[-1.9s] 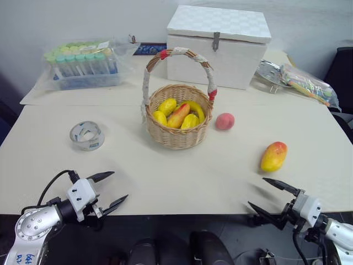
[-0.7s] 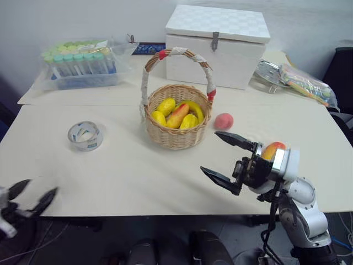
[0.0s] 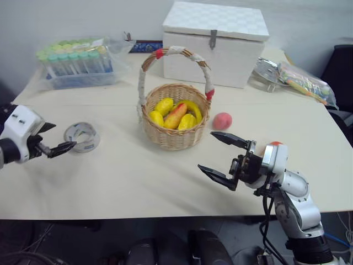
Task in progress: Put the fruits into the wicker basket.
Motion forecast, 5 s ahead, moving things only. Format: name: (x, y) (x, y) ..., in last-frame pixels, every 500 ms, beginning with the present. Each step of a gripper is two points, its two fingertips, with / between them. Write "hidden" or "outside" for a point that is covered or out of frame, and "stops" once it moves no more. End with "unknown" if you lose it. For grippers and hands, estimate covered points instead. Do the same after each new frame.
clear tape roll: (82, 137) (75, 141) (0, 158) (3, 171) (1, 180) (0, 183) (0, 184) (0, 182) (0, 183) (0, 182) (0, 180)
pink peach: (222, 121) (222, 119) (222, 120) (223, 121) (215, 120) (212, 120) (212, 121) (215, 116) (179, 113) (166, 116) (166, 119)
red-yellow mango: (271, 156) (271, 154) (271, 155) (272, 156) (264, 153) (261, 151) (261, 152) (265, 153) (264, 153) (266, 154) (267, 153)
wicker basket with handle: (175, 110) (175, 108) (175, 109) (177, 109) (170, 110) (167, 111) (167, 110) (169, 109) (168, 109) (170, 108) (171, 109)
left gripper: (56, 125)/(77, 142) (82, 141)/(91, 149) (0, 151)/(7, 155) (13, 139)/(33, 147) (99, 137)/(115, 159) (142, 136)/(155, 164) (142, 136)/(157, 162) (135, 132)/(151, 157) (119, 128)/(138, 150) (119, 131)/(138, 153) (146, 143)/(158, 170)
right gripper: (210, 132)/(197, 165) (212, 133)/(197, 163) (209, 128)/(194, 159) (231, 133)/(217, 160) (261, 135)/(242, 154) (251, 116)/(233, 131) (227, 113)/(216, 123) (215, 106)/(209, 114) (179, 98)/(174, 112) (184, 90)/(171, 113) (269, 137)/(249, 154)

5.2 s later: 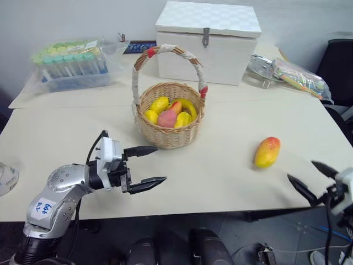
clear tape roll: (0, 179) (0, 187) (0, 182) (0, 184) (0, 189) (0, 188) (0, 189) (0, 195) (0, 191) stops
pink peach: (167, 120) (161, 121) (167, 120) (165, 120) (160, 121) (162, 122) (161, 121) (156, 121) (172, 117) (218, 111) (245, 108)
red-yellow mango: (268, 152) (261, 150) (272, 155) (275, 155) (212, 115) (157, 98) (152, 108) (146, 109) (169, 103) (221, 97) (249, 96)
wicker basket with handle: (170, 109) (164, 111) (171, 109) (168, 109) (163, 109) (164, 109) (163, 109) (158, 109) (180, 105) (231, 102) (259, 101)
left gripper: (158, 149)/(167, 178) (159, 153)/(167, 182) (156, 155)/(166, 183) (150, 152)/(161, 179) (141, 141)/(156, 165) (123, 138)/(143, 158) (123, 137)/(144, 158) (121, 136)/(142, 157) (125, 133)/(146, 155) (139, 129)/(156, 152) (143, 130)/(158, 154)
right gripper: (311, 161)/(287, 174) (294, 150)/(274, 159) (275, 141)/(257, 144) (269, 143)/(254, 151) (209, 100)/(191, 119) (158, 82)/(142, 103) (168, 79)/(159, 105) (183, 76)/(174, 95) (190, 90)/(187, 98) (247, 87)/(244, 90) (286, 90)/(277, 96)

